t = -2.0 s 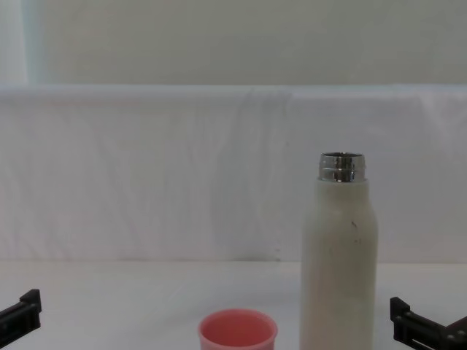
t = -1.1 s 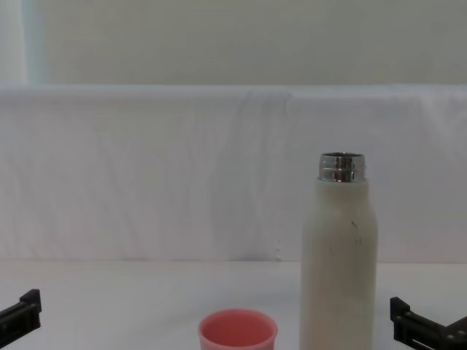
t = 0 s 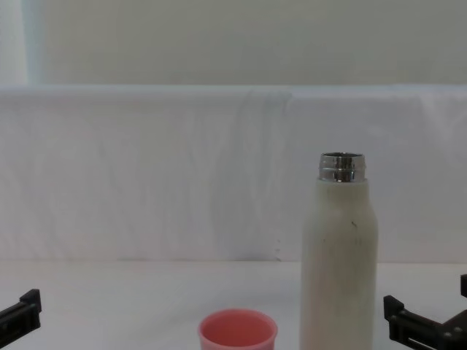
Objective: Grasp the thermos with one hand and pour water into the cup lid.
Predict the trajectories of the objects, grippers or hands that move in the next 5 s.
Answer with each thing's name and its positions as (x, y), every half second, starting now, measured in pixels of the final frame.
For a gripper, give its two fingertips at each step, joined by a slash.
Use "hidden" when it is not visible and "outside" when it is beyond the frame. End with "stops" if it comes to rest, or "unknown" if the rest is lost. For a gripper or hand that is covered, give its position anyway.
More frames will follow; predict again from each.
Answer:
robot's right gripper: (386, 296)/(460, 280) (378, 289)/(445, 276) (357, 291)/(418, 278) (337, 286)/(397, 272) (330, 285)/(390, 271) (325, 281)/(385, 267) (318, 281)/(378, 268) (314, 279)/(372, 265) (306, 274)/(364, 261) (305, 270)/(362, 258) (304, 268)/(362, 257)

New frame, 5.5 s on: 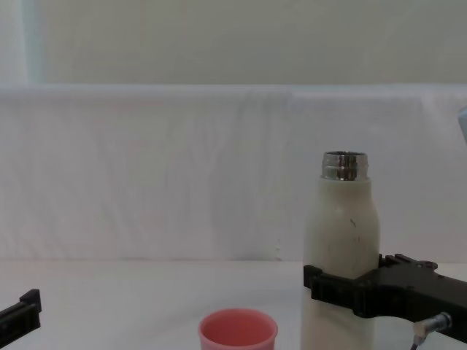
white thermos with steel neck: (341, 265) (361, 254) (381, 242) (376, 248) (366, 258) (360, 267) (356, 277) (352, 287) (355, 291) stops
robot's right gripper: (306, 268)/(360, 257) (313, 261)/(368, 250) (345, 240)/(401, 216) (347, 249)/(396, 202) (337, 273)/(377, 214) (334, 295)/(364, 227) (332, 304)/(355, 234) (333, 311)/(351, 239) (336, 316)/(349, 243) (339, 313)/(349, 240) (337, 316)/(345, 243)

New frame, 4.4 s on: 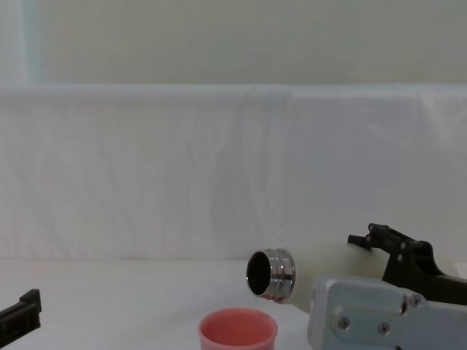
white thermos with steel neck: (358, 289) (356, 288) (357, 288) (357, 286) (356, 284) (356, 282) (354, 281) (352, 279) (351, 276) stops
robot's right gripper: (339, 314)/(350, 241) (337, 315)/(346, 242) (340, 317)/(345, 244) (340, 314)/(343, 241) (340, 311)/(342, 239) (340, 309)/(340, 237) (340, 308)/(339, 236) (338, 307)/(336, 236) stops

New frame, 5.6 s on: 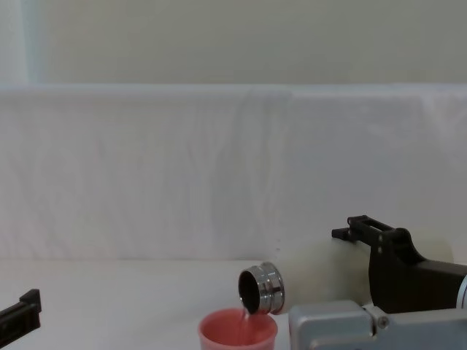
white thermos with steel neck: (350, 277) (350, 278) (358, 266) (375, 233) (381, 241) (372, 247) (349, 253) (328, 255) (321, 255) stops
robot's right gripper: (337, 305)/(334, 234) (337, 306)/(334, 235) (341, 289)/(352, 218) (348, 256)/(385, 195) (348, 245)/(401, 209) (339, 242)/(394, 225) (312, 245)/(365, 238) (293, 245)/(346, 239) (287, 246)/(340, 238) (287, 249)/(340, 240) (287, 251)/(340, 242)

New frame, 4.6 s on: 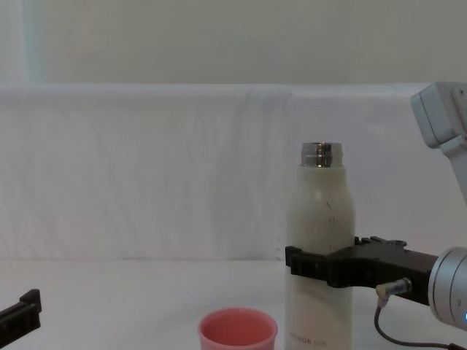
robot's right gripper: (287, 249)/(340, 240) (288, 252)/(340, 243) (288, 255)/(340, 245) (286, 255)/(341, 245) (287, 255)/(341, 245) (290, 255)/(345, 245) (294, 255)/(348, 247) (297, 257)/(351, 247) (312, 262)/(368, 252) (331, 269)/(389, 259) (320, 293)/(379, 281)

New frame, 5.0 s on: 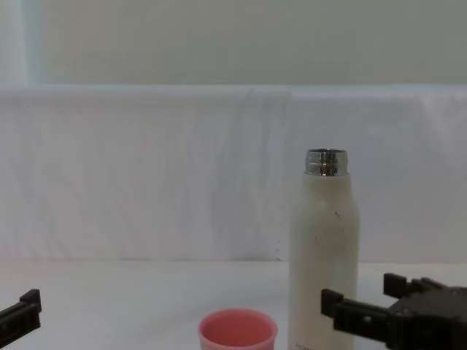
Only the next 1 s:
robot's right gripper: (320, 293)/(379, 281) (293, 307)/(353, 295) (293, 307)/(353, 295)

